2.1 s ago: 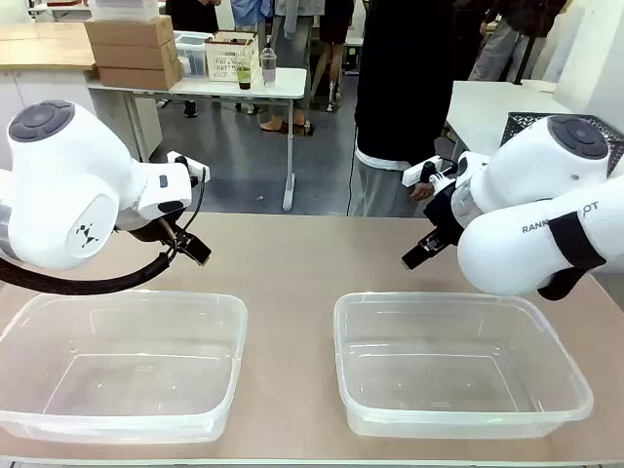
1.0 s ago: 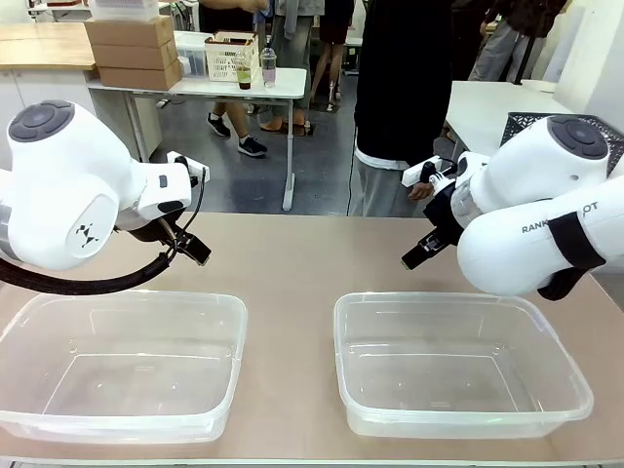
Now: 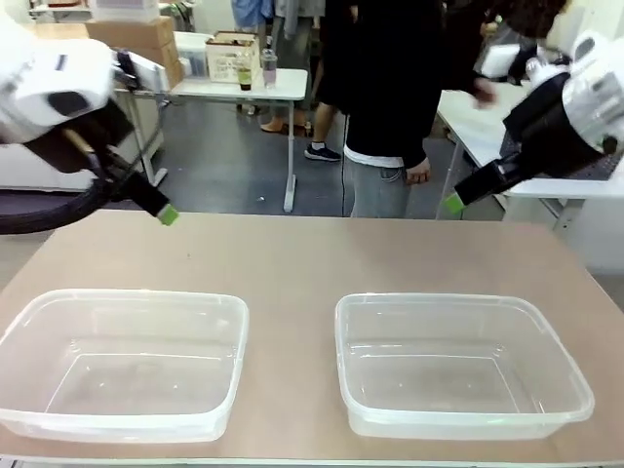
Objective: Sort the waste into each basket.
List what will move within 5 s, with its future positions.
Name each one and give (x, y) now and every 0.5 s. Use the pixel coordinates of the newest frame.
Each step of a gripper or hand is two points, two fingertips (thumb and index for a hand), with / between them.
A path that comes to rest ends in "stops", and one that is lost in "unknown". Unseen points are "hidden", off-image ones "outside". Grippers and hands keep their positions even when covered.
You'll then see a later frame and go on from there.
dark gray perforated basket: (565, 147) (548, 175) (525, 210) (518, 239) (518, 245) stops
crushed red can: hidden hidden (490, 202) (487, 224) (486, 229) hidden hidden (503, 250) (512, 233) (510, 233) (506, 246)
crushed black can: hidden hidden (527, 214) (517, 239) (514, 245) (514, 245) (513, 223) (513, 195) hidden hidden (502, 232)
dented red can: hidden hidden (550, 234) (533, 263) (528, 270) (528, 270) hidden hidden (487, 232) (504, 236) (547, 251)
clear plastic packaging: hidden hidden (485, 195) (490, 220) (491, 226) hidden hidden hidden hidden hidden hidden
tall clear plastic container: hidden hidden (527, 202) (529, 231) (529, 238) stops
hand on the left: outside outside (310, 199)/(305, 211) (317, 204)/(312, 214) (350, 214)/(342, 225) outside (503, 216)/(499, 233) (516, 228)/(512, 248) (506, 200)/(497, 224) (505, 199)/(505, 236) (503, 208)/(506, 233)
hand on the right: (407, 178)/(412, 183) (453, 175)/(464, 176) (517, 177)/(536, 173) (534, 201)/(557, 197) outside (513, 223)/(531, 220) (516, 214)/(530, 220) (515, 205)/(528, 220) (513, 212)/(532, 240) (513, 206)/(521, 217) (516, 203)/(538, 212)
robot's left gripper: (168, 219)/(135, 190) (165, 200)/(142, 186) outside/(31, 154) outside/(30, 157) outside/(21, 178) outside outside (14, 292)/outside (32, 288)/outside outside (7, 324)/outside
robot's right gripper: (492, 190)/(449, 205) (490, 183)/(457, 178) outside outside (537, 181)/(530, 124) (327, 304)/(280, 288) (346, 286)/(303, 264) (257, 330)/(195, 324) (266, 324)/(204, 322) (270, 314)/(208, 316) (252, 326)/(188, 326)

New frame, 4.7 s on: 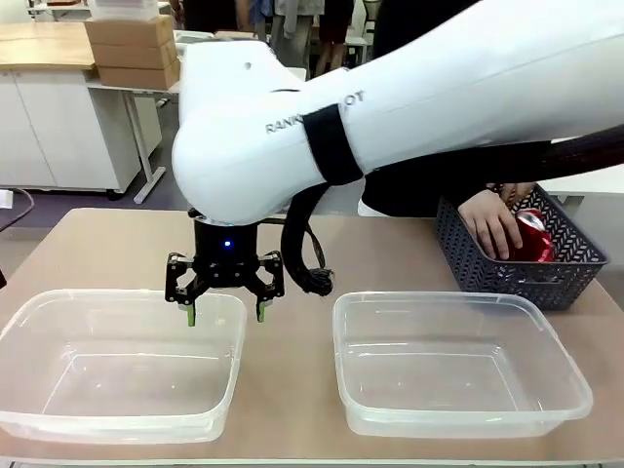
clear plastic bin: (121, 365) (121, 365) (121, 365) (121, 365) (121, 365) (121, 364) (133, 339) (170, 311) (169, 311) (274, 288) (318, 284)
crushed red can: (509, 244) (504, 248) (508, 254) (514, 258) (512, 254) (506, 251) (511, 252) (536, 211) (527, 209) hidden (503, 213)
crushed black can: hidden (502, 232) (499, 236) hidden (482, 229) hidden hidden (534, 249) hidden (491, 225) hidden
dented red can: (534, 235) (556, 261) (556, 261) (547, 270) (538, 276) hidden hidden hidden (513, 273) hidden hidden
small plastic bottle with blue cap: hidden hidden hidden hidden (492, 254) (490, 241) (493, 246) (500, 258) (495, 255) (517, 268) (522, 271)
hand on the left: (513, 219)/(520, 247) (496, 201)/(497, 224) (501, 206)/(500, 226) (517, 222)/(516, 246) (510, 212)/(509, 232) (499, 208)/(488, 218) (503, 199)/(497, 221) (515, 224)/(518, 248) (537, 234)/(540, 259) (497, 202)/(491, 221) (494, 200)/(487, 218)
hand on the right: (504, 198)/(511, 205) (524, 207)/(556, 217) (514, 223)/(538, 238) (516, 215)/(530, 232) (511, 224)/(527, 246) (502, 230)/(522, 252) (497, 231)/(514, 240) (533, 195)/(541, 209) (496, 192)/(522, 212) (501, 179)/(523, 197) (508, 186)/(526, 200)
robot's left gripper: outside (6, 322)/outside (14, 333)/outside (0, 372)/outside outside outside (14, 345)/(8, 347) (65, 276)/(59, 278) (61, 290)/(56, 292) (158, 281)/(152, 284) (215, 274)/(209, 277)
robot's right gripper: (259, 320)/(196, 322) (252, 326)/(188, 327) (255, 339)/(192, 339) (243, 373)/(226, 373) (238, 374)/(236, 374) (239, 375)/(235, 375) (263, 351)/(259, 351) (306, 338)/(302, 337) (309, 327)/(305, 327) (401, 283)/(397, 282) (437, 284)/(433, 284)

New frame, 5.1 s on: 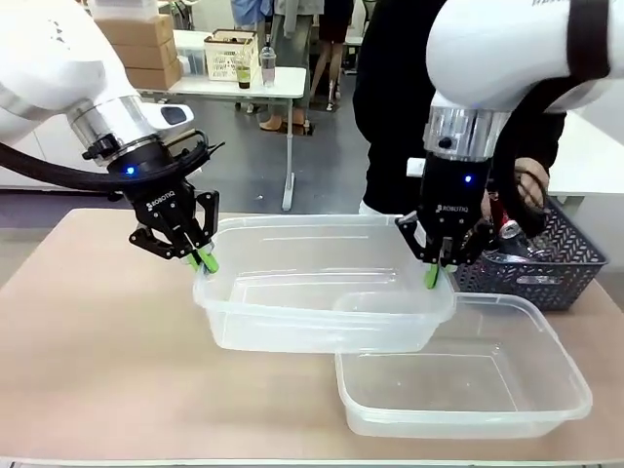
crushed red can: (503, 213) (504, 207) (495, 186) hidden (282, 287) (277, 275) (272, 274) (264, 288) (261, 288) stops
crushed black can: hidden hidden (502, 214) (502, 214) hidden (409, 139) (342, 196) (318, 275) (315, 276) (311, 276) (310, 276)
dented red can: hidden hidden hidden hidden hidden hidden hidden hidden (327, 171) (355, 264) (389, 266)
hand on the left: (495, 202)/(488, 219) outside outside (422, 136)/(415, 155) (387, 143)/(383, 163) (402, 135)/(400, 163) (349, 174)/(334, 215) (340, 165)/(332, 192) (329, 151)/(309, 187) (340, 210)/(314, 235) (280, 158)/(282, 167)
hand on the right: (509, 188)/(527, 202) (503, 187)/(523, 198) (503, 175)/(522, 186) (504, 166)/(519, 175) (506, 157)/(519, 165) outside (487, 232)/(490, 254) (485, 220)/(493, 240) outside (484, 180)/(489, 191) (515, 168)/(525, 182)

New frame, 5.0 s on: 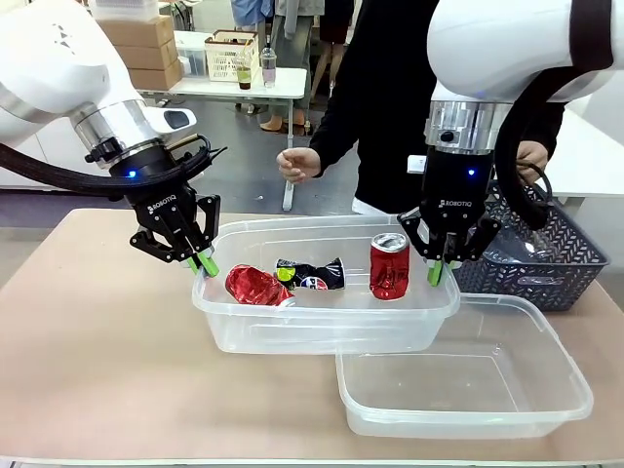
clear plastic bin: (327, 285) (327, 285) (327, 254) (327, 223) (328, 198) (327, 196) (327, 194) (324, 193) (324, 195) (321, 196) (304, 189)
crushed red can: (259, 288) (259, 288) (263, 257) (267, 227) (270, 203) (270, 201) (271, 200) (269, 198) (269, 200) (269, 201) hidden
crushed black can: (310, 276) (310, 276) (311, 246) (313, 217) (314, 193) (314, 191) (315, 189) (313, 188) (313, 190) (311, 190) (298, 184)
dented red can: (389, 266) (386, 264) (383, 236) (380, 207) (377, 184) (377, 183) (376, 181) (374, 180) (374, 182) (371, 182) (354, 177)
hand on the left: (280, 158)/(282, 167) (277, 145)/(280, 156) (268, 145)/(271, 164) (259, 145)/(263, 172) (252, 144)/(257, 178) (254, 142)/(259, 175) (256, 140)/(260, 173) (256, 138)/(260, 171) (256, 140)/(260, 174) (254, 142)/(258, 175) (239, 148)/(244, 175)
hand on the right: (515, 168)/(525, 182) outside outside outside (392, 147)/(395, 178) (391, 146)/(394, 176) (390, 144)/(394, 175) (388, 143)/(393, 173) (387, 145)/(393, 176) (385, 146)/(390, 176) (367, 142)/(373, 175)
robot's left gripper: (214, 275)/(209, 278) (214, 275)/(209, 278) (216, 268)/(210, 271) (240, 186)/(235, 188) (240, 185)/(235, 188) (243, 182)/(230, 188) (251, 172)/(223, 185) (253, 149)/(209, 169) (253, 157)/(207, 177) (253, 153)/(208, 174) (240, 134)/(187, 154)
robot's right gripper: (439, 284)/(435, 284) (439, 284)/(435, 284) (437, 274)/(433, 274) (428, 200)/(425, 200) (423, 198)/(420, 198) (428, 197)/(420, 197) (430, 174)/(406, 170) (460, 166)/(412, 153) (461, 172)/(413, 157) (462, 170)/(413, 155) (542, 156)/(481, 141)

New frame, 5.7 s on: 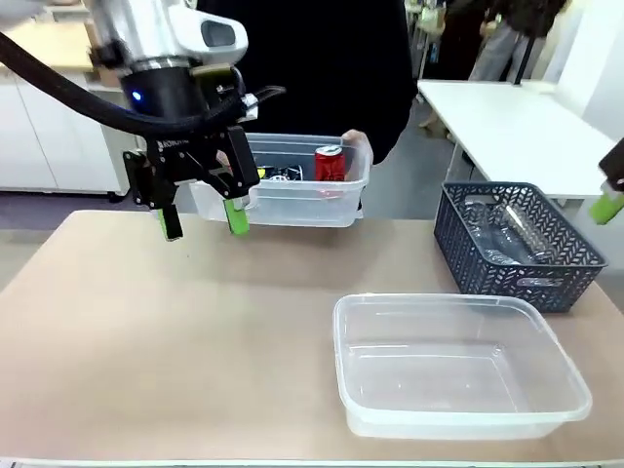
clear plastic bin: (281, 180) (169, 205) (99, 228) (95, 240) stops
clear plastic bin: (457, 365) (457, 365) (457, 365) (457, 365) (457, 365) (456, 363) (451, 361) (446, 359) (387, 322) (328, 268) (324, 268)
crushed black can: (279, 176) hidden hidden (129, 241) (135, 239) stops
dented red can: (330, 170) (187, 211) (100, 243) (106, 258) (113, 263) stops
small plastic bottle with blue cap: (522, 271) (522, 271) (522, 271) (522, 271) (522, 271) (522, 271) (517, 262) (510, 246) (512, 244) (519, 243) (507, 234)
tall clear plastic container: (524, 235) (524, 235) (524, 235) (524, 235) (524, 235) (524, 235) (526, 224) (531, 205) (515, 227) (502, 241) (502, 241)
hand on the left: (219, 156)/(224, 175) (166, 158)/(172, 173) (134, 159)/(141, 172) outside outside outside outside (497, 220)/(495, 244) (489, 203)/(486, 224) outside outside
hand on the right: (343, 137)/(349, 173) (332, 155)/(336, 182) (352, 185)/(357, 202) (387, 214)/(392, 223) (378, 213)/(384, 220) (411, 173)/(408, 183) (463, 159)/(469, 172) (511, 178)/(541, 190) (502, 205)/(529, 220) (507, 210)/(528, 230) (496, 214)/(517, 226)
robot's left gripper: (239, 234)/(180, 239) (335, 277)/(275, 289) (365, 337)/(306, 345) (360, 330)/(302, 338) (354, 342)/(310, 346) (334, 358)/(322, 358) (339, 357)/(332, 357) (334, 353)/(332, 353) (262, 308)/(259, 309) (217, 256)/(215, 256) (218, 262)/(216, 262)
robot's right gripper: outside/(599, 218) outside/(573, 337) outside/(560, 350) (605, 375)/(542, 363) (581, 378)/(524, 364) (573, 357)/(532, 348) (556, 356)/(542, 354) (547, 357)/(541, 356) (502, 325)/(496, 324) (434, 264)/(428, 262) (428, 263)/(423, 261)

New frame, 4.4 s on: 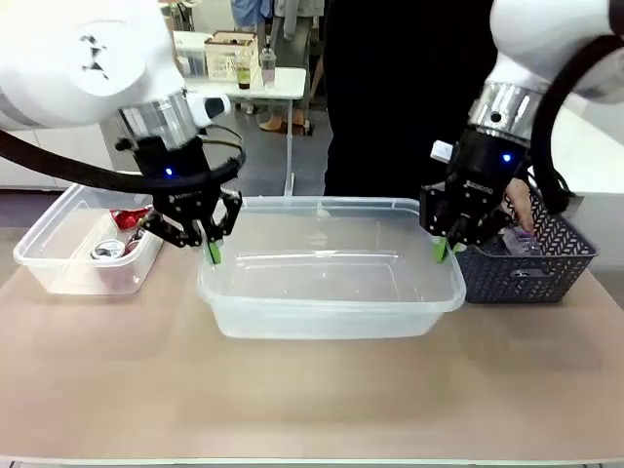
small plastic bottle with blue cap: (522, 245) (509, 236) (497, 226) hidden (404, 142) (304, 203) (297, 285) (310, 297) stops
clear plastic packaging: (495, 244) (495, 244) (507, 246) (507, 244) (507, 244) (505, 246) (444, 166) (324, 161) (326, 277) (331, 277) (350, 280)
tall clear plastic container: (502, 241) (502, 241) (502, 241) (502, 241) (502, 241) (502, 241) (502, 237) (499, 237) (439, 146) (334, 104) (334, 198)
hand on the left: outside outside (495, 222)/(492, 245) (435, 166)/(437, 179) (402, 129)/(416, 160) (253, 176)/(283, 205) (374, 112)/(377, 126) (318, 146)/(326, 175) (361, 103)/(367, 131) (343, 92)/(344, 140) (356, 180)/(354, 215)
hand on the right: (509, 209)/(531, 232) (497, 215)/(516, 224) (492, 209)/(520, 231) (486, 203)/(496, 211) outside (495, 250)/(512, 254) outside (492, 203)/(518, 218) (436, 110)/(450, 131) (367, 105)/(370, 134) (381, 137)/(382, 159)
robot's right gripper: (441, 265)/(436, 264) (428, 264)/(423, 262) stops

